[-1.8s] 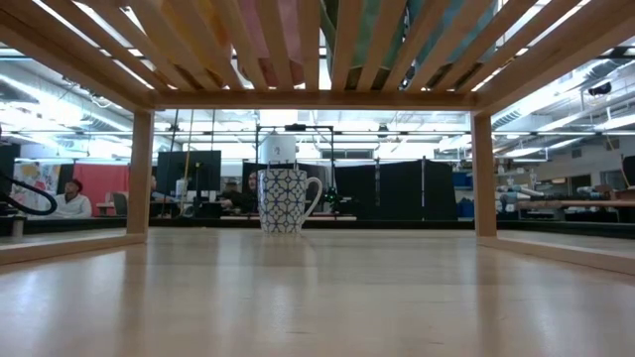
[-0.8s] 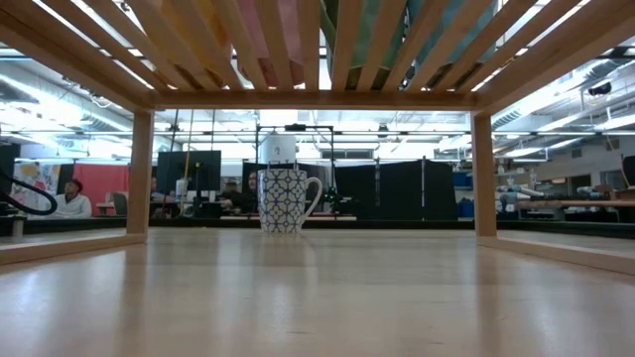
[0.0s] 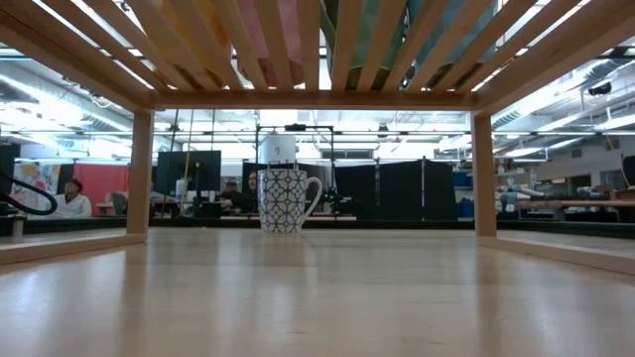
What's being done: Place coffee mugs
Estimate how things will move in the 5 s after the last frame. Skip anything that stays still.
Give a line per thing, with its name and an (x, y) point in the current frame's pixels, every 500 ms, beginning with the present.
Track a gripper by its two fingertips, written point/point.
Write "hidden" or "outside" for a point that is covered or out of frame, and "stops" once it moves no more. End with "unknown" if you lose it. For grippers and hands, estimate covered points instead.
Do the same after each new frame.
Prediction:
black robot gripper: outside outside outside outside outside outside outside outside (256, 101)/(264, 99) (259, 112)/(267, 109) (265, 131)/(271, 125)

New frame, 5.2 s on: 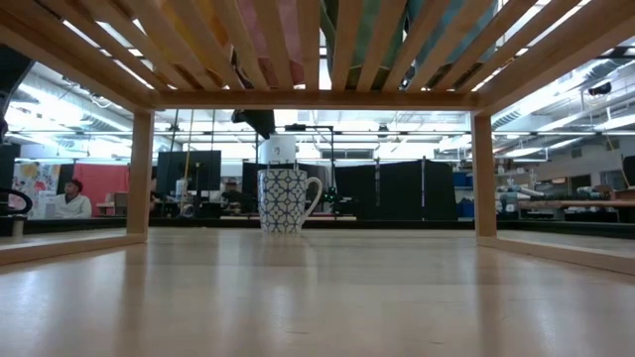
white mug with blue pattern: (284, 201) (284, 201) (284, 201) (284, 201) (284, 201) (284, 201) (284, 201) (283, 201) (282, 192) (288, 149) (296, 108)
black robot gripper: (267, 139)/(273, 132) (268, 141)/(274, 135) (269, 143)/(275, 137) (270, 145)/(277, 140) (272, 150)/(279, 145) (273, 178)/(279, 174) (272, 191)/(278, 187) (272, 191)/(277, 188) (273, 181)/(276, 180) (278, 137)/(281, 136) (285, 94)/(288, 93)

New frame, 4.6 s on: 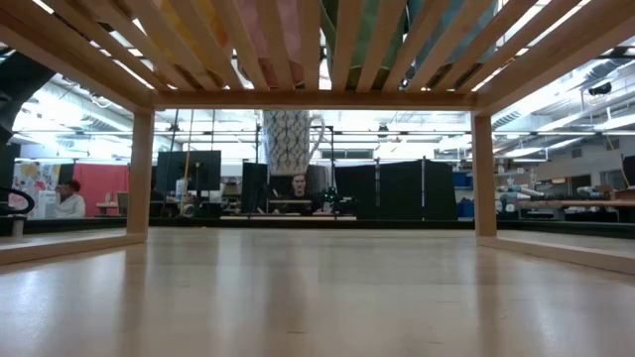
white mug with blue pattern: (289, 141) (297, 99) (306, 58) hidden hidden hidden hidden hidden hidden hidden hidden
black robot gripper: (279, 128)/(282, 127) (286, 86)/(289, 85) (294, 43)/(297, 42) outside outside outside outside outside outside outside outside

